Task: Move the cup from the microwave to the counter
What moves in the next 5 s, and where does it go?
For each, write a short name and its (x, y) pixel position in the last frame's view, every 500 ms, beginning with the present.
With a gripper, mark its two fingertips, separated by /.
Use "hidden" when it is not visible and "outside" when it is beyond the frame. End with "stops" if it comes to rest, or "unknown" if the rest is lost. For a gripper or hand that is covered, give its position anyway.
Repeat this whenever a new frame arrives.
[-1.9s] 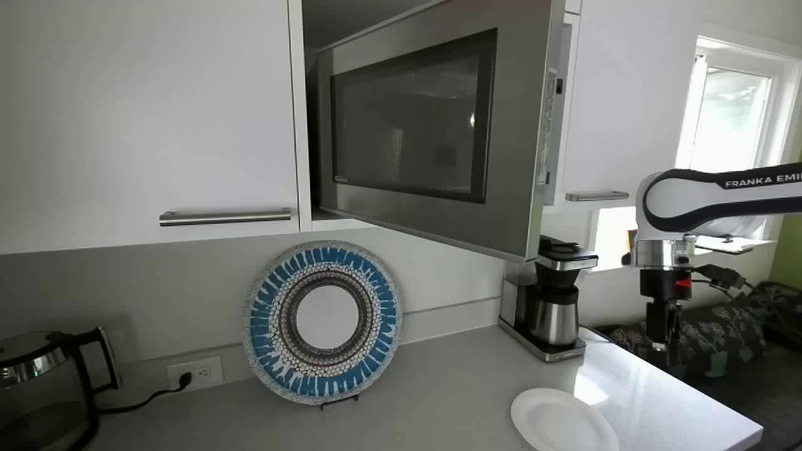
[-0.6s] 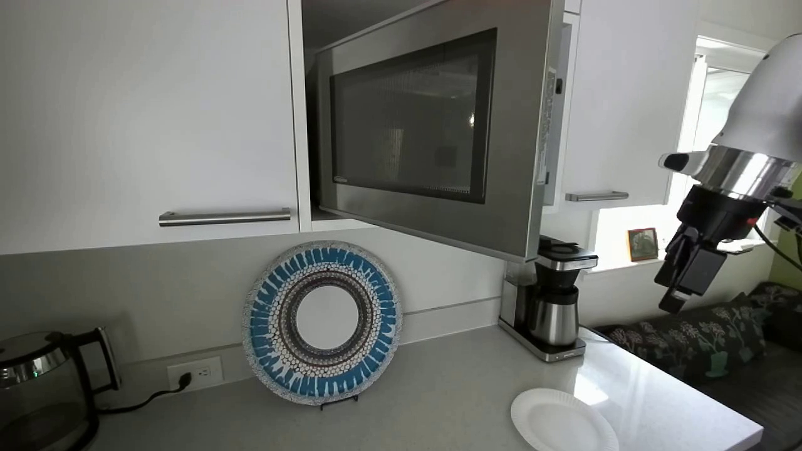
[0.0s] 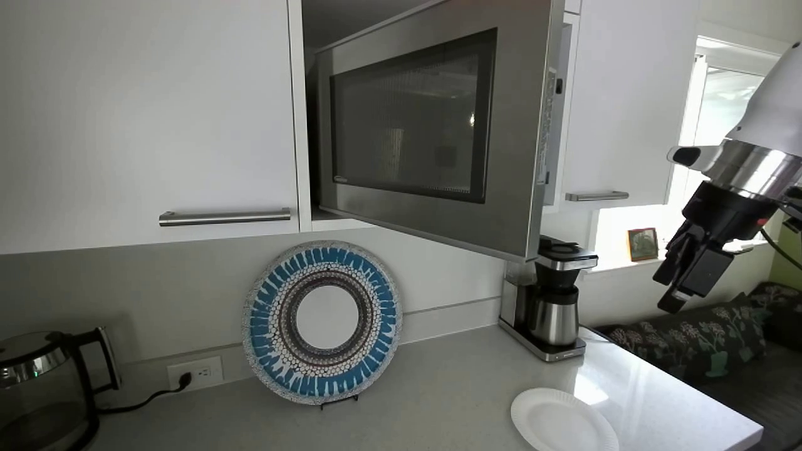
gripper: (658, 282)/(664, 309) (608, 231)/(604, 249) (539, 185)/(524, 198) (508, 168)/(489, 176) (503, 164)/(483, 170) (504, 167)/(478, 171) (478, 162)/(447, 164) (457, 162)/(426, 163) (437, 158)/(405, 159) (426, 157)/(394, 158) (425, 157)/(394, 158)

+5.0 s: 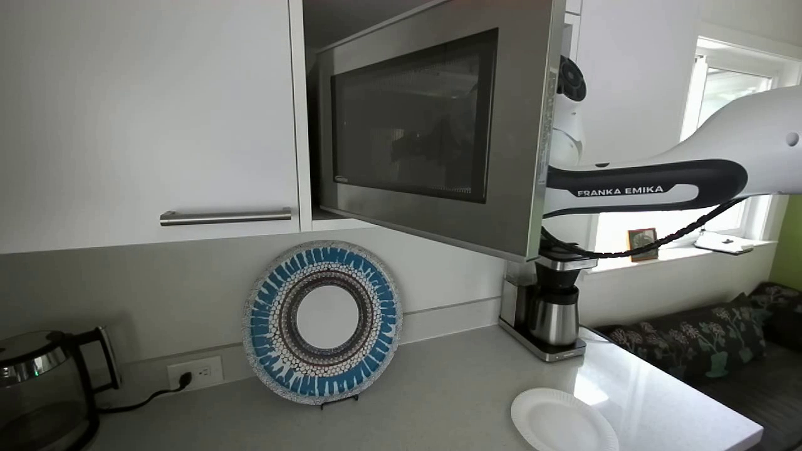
gripper: (425, 157)/(394, 158) (424, 156)/(392, 157) (420, 160)/(389, 162) (412, 164)/(380, 167) (408, 166)/(376, 170) (405, 168)/(373, 173) (403, 169)/(371, 174) (401, 169)/(370, 174) stops

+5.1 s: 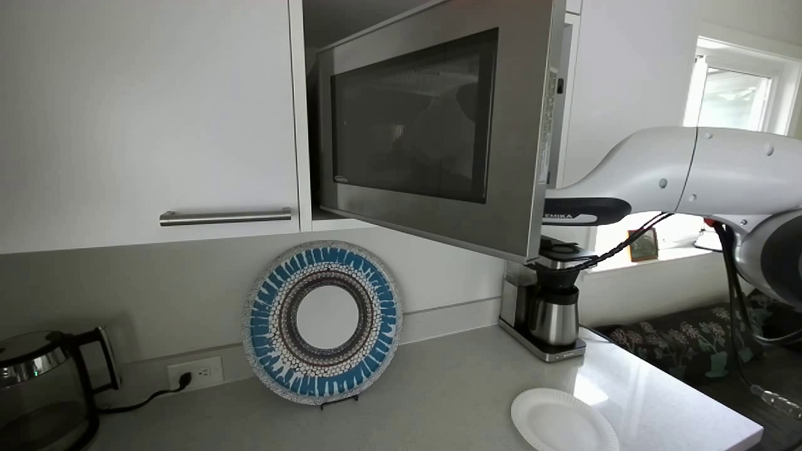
patterned paper cup: (391, 149) (406, 141) (430, 140) (458, 141) hidden hidden hidden hidden hidden (559, 236) (559, 250)
gripper: (396, 167)/(374, 170) (409, 163)/(386, 166) (426, 161)/(403, 162) (447, 163)/(424, 162) (475, 160)/(452, 161) (489, 180)/(466, 182) (506, 184)/(483, 186) (538, 213)/(514, 215) (565, 233)/(539, 238) (579, 265)/(551, 267) (578, 278)/(549, 277)

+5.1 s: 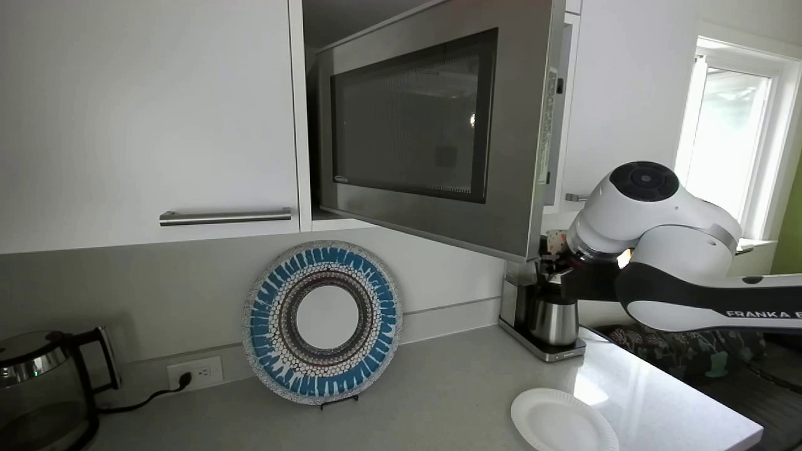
gripper: (577, 277)/(549, 277) (580, 291)/(552, 290) (580, 325)/(552, 323) (582, 348)/(557, 344) (578, 353)/(553, 349) (586, 358)/(562, 353) (596, 373)/(572, 366) (595, 377)/(572, 368) (596, 375)/(572, 364) (601, 375)/(569, 361) (609, 364)/(575, 352)

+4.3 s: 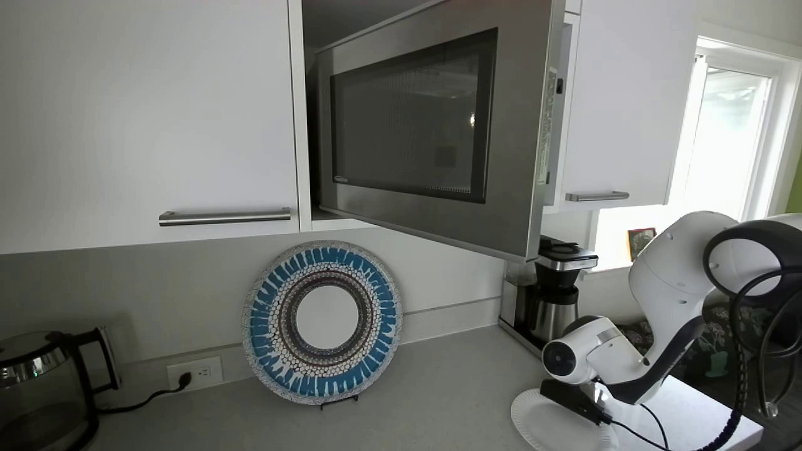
gripper: (601, 377)/(569, 363) (605, 368)/(572, 356) (615, 353)/(580, 342) (625, 339)/(587, 331) (623, 352)/(586, 342) (623, 374)/(587, 359) (620, 385)/(585, 369) (617, 389)/(581, 375) (616, 382)/(578, 370) (630, 359)/(590, 352) (655, 326)/(614, 328)

